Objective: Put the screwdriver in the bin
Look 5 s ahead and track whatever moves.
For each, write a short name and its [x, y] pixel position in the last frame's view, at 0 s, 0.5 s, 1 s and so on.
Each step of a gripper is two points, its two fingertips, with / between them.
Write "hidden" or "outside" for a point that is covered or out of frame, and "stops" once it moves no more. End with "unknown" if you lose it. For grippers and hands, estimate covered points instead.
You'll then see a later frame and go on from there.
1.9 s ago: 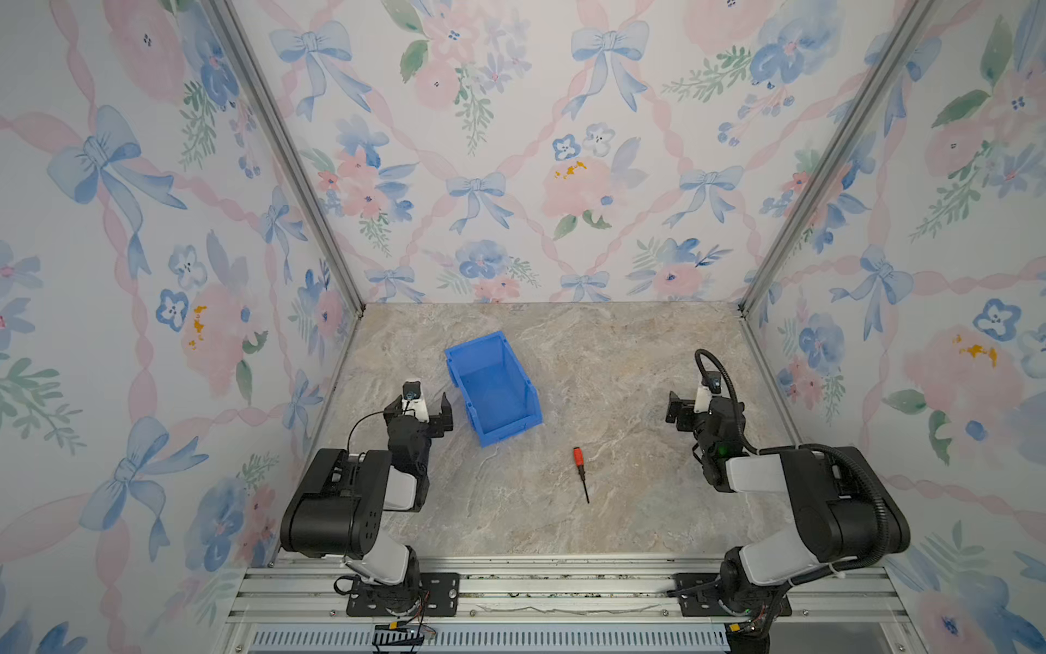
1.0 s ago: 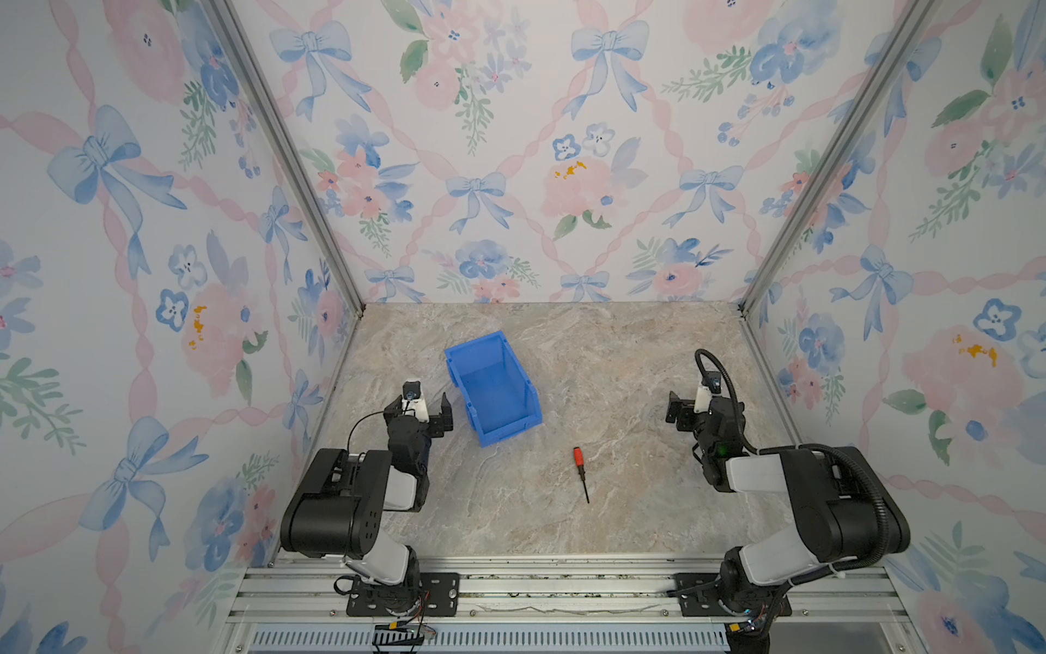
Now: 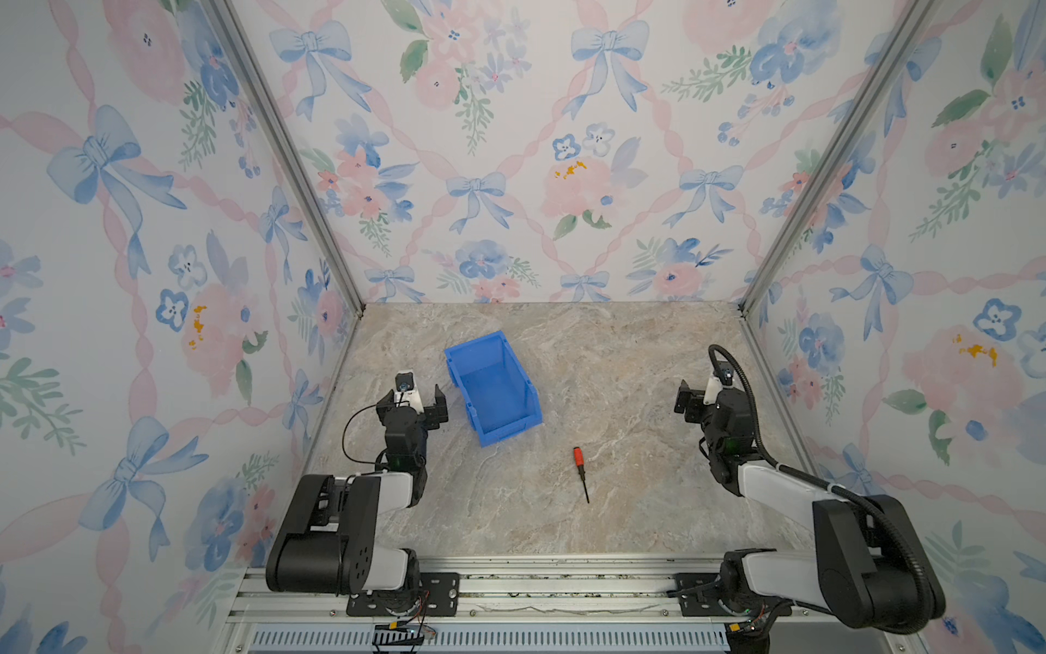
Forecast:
red-handled screwdriver: [580, 471] [580, 471] [580, 471] [580, 471] [580, 471] [583, 470] [570, 444] [534, 407] [504, 387] [492, 386] [492, 393]
left gripper: [392, 389]/[438, 386] [404, 395]/[443, 394] [441, 415]/[471, 418] [483, 438]/[508, 445] [496, 446]/[520, 454] [493, 445]/[518, 451] [483, 445]/[506, 448] [469, 445]/[493, 445] [462, 449]/[488, 449] stops
right gripper: [682, 383]/[721, 383] [650, 394]/[684, 391] [606, 419]/[634, 414] [571, 447]/[593, 441] [572, 456]/[589, 452] [573, 459]/[586, 456] [561, 436]/[572, 431] [525, 400]/[536, 395] [496, 382]/[507, 378] [484, 381]/[495, 378] [484, 388]/[495, 384]

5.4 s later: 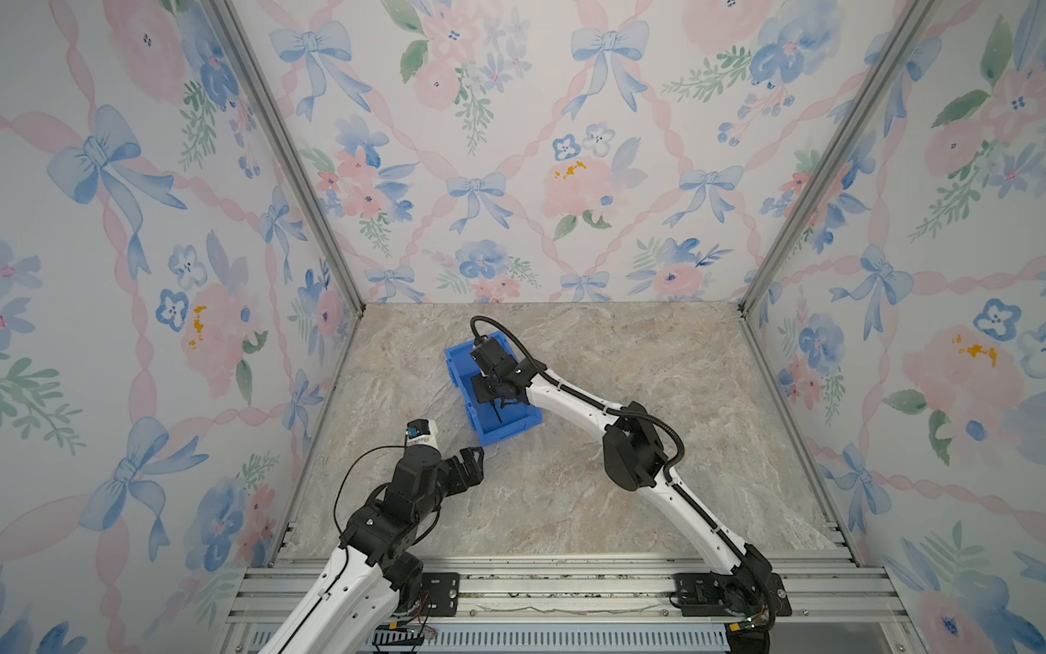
left gripper: [456, 451]/[484, 451] [453, 449]/[480, 447] [447, 443]/[474, 439] [430, 433]/[461, 430] [402, 425]/[444, 420] [386, 426]/[434, 419] [385, 419]/[432, 411] [391, 405]/[436, 399] [395, 397]/[439, 392] stops
right gripper: [484, 392]/[495, 389] [479, 393]/[497, 389] [479, 382]/[501, 377] [538, 382]/[564, 378] [648, 396]/[682, 395] [685, 405]/[723, 405] [678, 400]/[717, 400] [675, 391]/[714, 391] stops

